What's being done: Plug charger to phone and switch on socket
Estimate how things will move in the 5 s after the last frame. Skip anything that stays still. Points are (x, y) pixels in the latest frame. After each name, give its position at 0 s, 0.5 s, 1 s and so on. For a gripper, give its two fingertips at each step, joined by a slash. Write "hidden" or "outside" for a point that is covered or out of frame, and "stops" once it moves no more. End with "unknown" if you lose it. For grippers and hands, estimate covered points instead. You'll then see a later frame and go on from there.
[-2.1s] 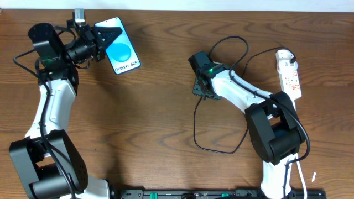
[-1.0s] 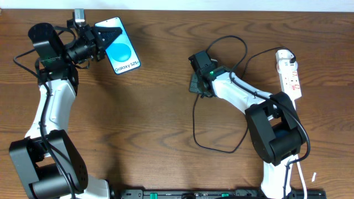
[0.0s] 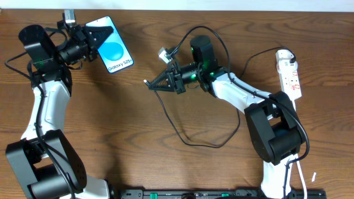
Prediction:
black charger cable: (216, 103) (209, 100) (206, 98) stops
robot's right gripper: (148, 87)/(148, 87) (135, 85)/(135, 85) (131, 77)/(131, 77) (131, 75)/(131, 75) (131, 75)/(131, 75) (131, 74)/(131, 74) (132, 78)/(132, 78) stops

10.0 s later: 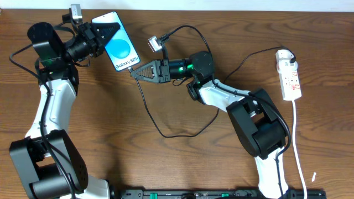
robot's right gripper: (132, 73)/(132, 73) (131, 71)/(131, 71) (131, 68)/(131, 68) (131, 68)/(131, 68) (133, 62)/(132, 62) (133, 72)/(132, 72) (132, 79)/(132, 78) (132, 79)/(132, 79) (131, 77)/(131, 77) (130, 76)/(130, 76) (129, 74)/(129, 74)

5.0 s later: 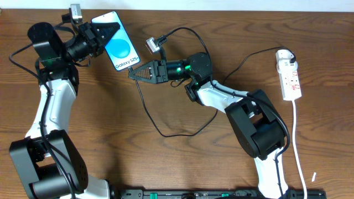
blue-screen Galaxy phone: (116, 41) (106, 42) (98, 43) (106, 47) (130, 62) (150, 84) (152, 94) (150, 97) (150, 97) (152, 98) (155, 98)
black charger cable: (204, 96) (200, 96) (196, 95) (198, 97) (204, 104) (210, 114) (211, 116) stops
robot's left gripper: (120, 26)/(120, 26) (116, 26)/(116, 26) (101, 28)/(101, 27) (106, 29)/(106, 28) (138, 54)/(139, 54) (155, 72)/(155, 72) (156, 87)/(156, 86) (153, 89)/(153, 89) (151, 89)/(153, 89) (149, 90)/(155, 87) (145, 91)/(157, 85)
robot's right gripper: (129, 74)/(129, 74) (131, 73)/(129, 73) (146, 69)/(155, 75) (164, 76)/(183, 80) (187, 63)/(212, 65) (189, 63)/(215, 65) stops

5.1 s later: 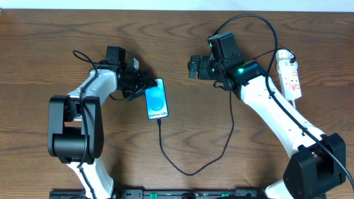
robot's left gripper: (144, 92)/(157, 85) (136, 94)/(155, 86) (116, 85)/(140, 81) (116, 79)/(143, 78) stops
robot's right gripper: (189, 65)/(215, 67) (190, 65)/(216, 66) (190, 64)/(216, 66) (191, 66)/(217, 67) (205, 70)/(230, 71) (267, 54)/(293, 61) (305, 61)/(331, 72) (292, 71)/(314, 79) (284, 70)/(305, 73) (279, 66)/(299, 67) (276, 69)/(296, 71)

